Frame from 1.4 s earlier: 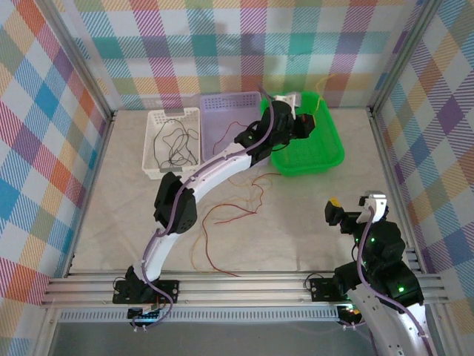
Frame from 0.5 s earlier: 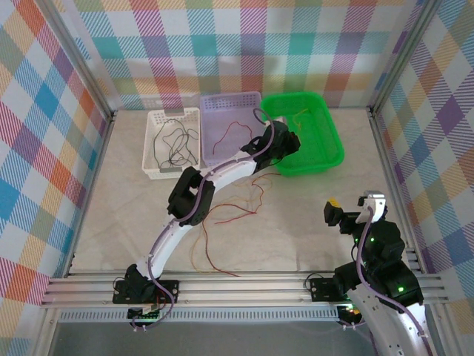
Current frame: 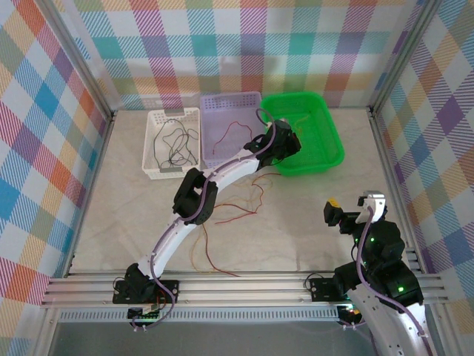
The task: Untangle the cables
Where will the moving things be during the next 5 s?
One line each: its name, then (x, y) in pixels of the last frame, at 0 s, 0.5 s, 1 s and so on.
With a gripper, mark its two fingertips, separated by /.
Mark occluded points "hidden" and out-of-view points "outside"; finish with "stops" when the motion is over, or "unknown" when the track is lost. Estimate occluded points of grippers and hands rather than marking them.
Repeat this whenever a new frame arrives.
yellow cable: (298, 136) (302, 138) (305, 140) stops
robot's left gripper: (296, 144)/(296, 144) (293, 143)/(297, 141) (292, 138)/(301, 135) (287, 134)/(301, 130) (257, 130)/(283, 131) (206, 167)/(234, 170) (164, 184)/(195, 189) (160, 191)/(190, 196) (160, 191)/(191, 196) (162, 191)/(193, 195) (164, 191)/(194, 196)
robot's right gripper: (332, 198)/(363, 197) (332, 198)/(363, 197) (332, 198)/(363, 197) (331, 198)/(362, 197) (327, 195)/(358, 193) (310, 188)/(339, 184) (273, 201)/(299, 194) (254, 204)/(278, 199) (250, 200)/(270, 196) (253, 198)/(256, 197) (255, 196)/(256, 196)

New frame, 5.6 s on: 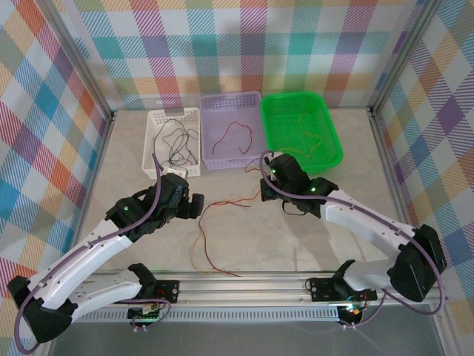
kinked red cable: (248, 185) (240, 183) (227, 162) (228, 138) (227, 135) (234, 135) (247, 134) stops
robot's left gripper: (167, 193)/(196, 198) (168, 193)/(197, 198) (168, 193)/(197, 199) (167, 193)/(196, 198) (167, 194)/(196, 198) (167, 193)/(196, 198) (169, 193)/(197, 197) (171, 195)/(199, 199) (172, 201)/(199, 204) (179, 230)/(202, 227) (190, 229)/(202, 226)
robot's right gripper: (263, 183)/(264, 183) (254, 179)/(255, 179) (245, 156)/(246, 156) (244, 127)/(244, 127) (243, 135)/(243, 135) (250, 134)/(251, 134) (248, 136)/(253, 137) (240, 124)/(253, 126) (235, 121)/(260, 122) (254, 159)/(278, 155) (250, 189)/(274, 182)

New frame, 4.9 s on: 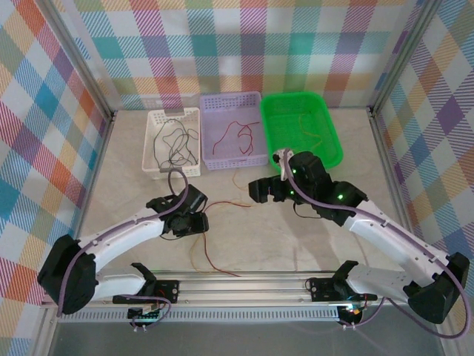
curved red cable: (215, 234) (215, 234) (213, 234) (211, 231) (209, 222) (204, 211) (204, 201) (205, 190) (212, 185) (223, 176) (224, 173)
robot's left gripper: (189, 228)/(202, 225) (194, 228)/(201, 226) (198, 226)/(200, 226) (198, 220)/(198, 220) (195, 209)/(195, 209) (190, 201)/(190, 201) (187, 189)/(187, 189) (192, 172)/(192, 172) (201, 165)/(201, 165) (213, 155)/(213, 155) (214, 152)/(214, 152)
robot's right gripper: (251, 186)/(275, 179) (245, 200)/(269, 191) (242, 203)/(266, 194) (240, 218)/(263, 211) (233, 225)/(254, 219) (229, 224)/(251, 219) (242, 217)/(263, 215) (246, 221)/(267, 220) (246, 221)/(266, 219) (234, 215)/(251, 213) (220, 210)/(231, 206)

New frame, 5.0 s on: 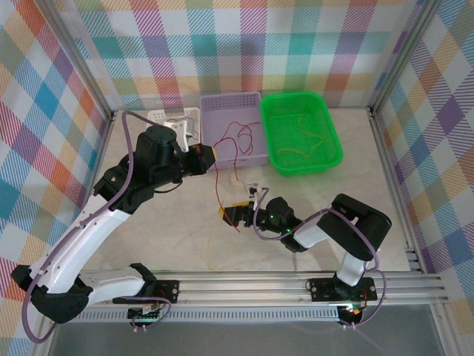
curved red cable: (224, 173) (223, 173) (222, 172) (220, 170) (219, 168) (221, 154) (223, 140) (224, 131) (224, 129) (224, 133) (224, 133)
long yellow cable: (229, 214) (228, 214) (231, 213) (237, 213) (244, 212) (263, 212) (282, 212) (293, 211) stops
robot's left gripper: (214, 152)/(214, 152) (212, 151)/(212, 151) (212, 151)/(212, 151) (214, 149)/(214, 149) (207, 145)/(207, 145) (191, 136)/(191, 136) (210, 127)/(210, 127) (218, 108)/(218, 108) (215, 96)/(215, 96) (213, 105)/(213, 105) (217, 109)/(217, 109)
robot's right gripper: (220, 209)/(232, 205) (219, 213)/(230, 206) (222, 219)/(235, 210) (212, 214)/(219, 209) (231, 213)/(232, 213) (272, 204)/(272, 204) (293, 207)/(294, 207) (297, 211)/(297, 211) (294, 213)/(294, 213) (290, 213)/(291, 213) (288, 213)/(289, 213)

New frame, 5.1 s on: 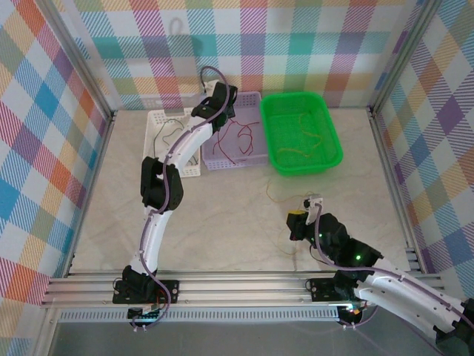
curved red cable: (224, 133) (225, 125) (226, 122) (228, 126) stops
long yellow cable: (290, 211) (289, 212) (288, 212) (289, 210) (291, 206) (293, 204) (303, 206) (315, 209) (316, 210) (318, 206) (323, 203)
robot's left gripper: (217, 107)/(217, 107) (216, 91)/(216, 91) (218, 97)/(218, 97) (220, 125)/(220, 125) (218, 130)/(227, 129) (216, 122)/(235, 120) (211, 120)/(234, 113) (191, 140)/(218, 130) (158, 184)/(187, 178) stops
robot's right gripper: (287, 213)/(288, 213) (284, 214)/(284, 213) (283, 214)/(283, 214) (282, 213)/(282, 213) (284, 199)/(285, 199) (289, 196)/(290, 196) (302, 197)/(302, 196) (309, 199)/(310, 199) (310, 201)/(311, 201) (312, 198)/(312, 198) (316, 189)/(316, 189)

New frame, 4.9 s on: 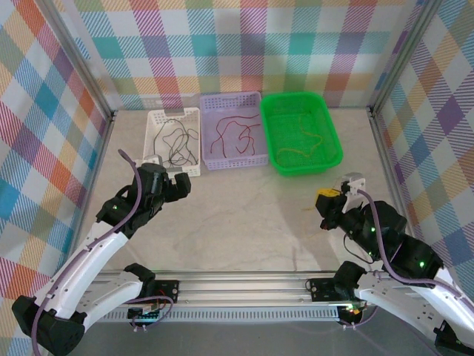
long yellow cable: (322, 203) (329, 200) (326, 190) (317, 166) (308, 142) (302, 120) (305, 113) (302, 122) (299, 136) (299, 145) (299, 150)
robot's right gripper: (316, 190)/(317, 190) (318, 184)/(319, 183) (320, 168)/(321, 168) (315, 142)/(316, 142) (297, 99)/(298, 99) (296, 69)/(297, 69) (300, 73)/(301, 73) (293, 90)/(293, 90) (289, 111)/(290, 111) (290, 132)/(291, 133) (294, 143)/(295, 143)

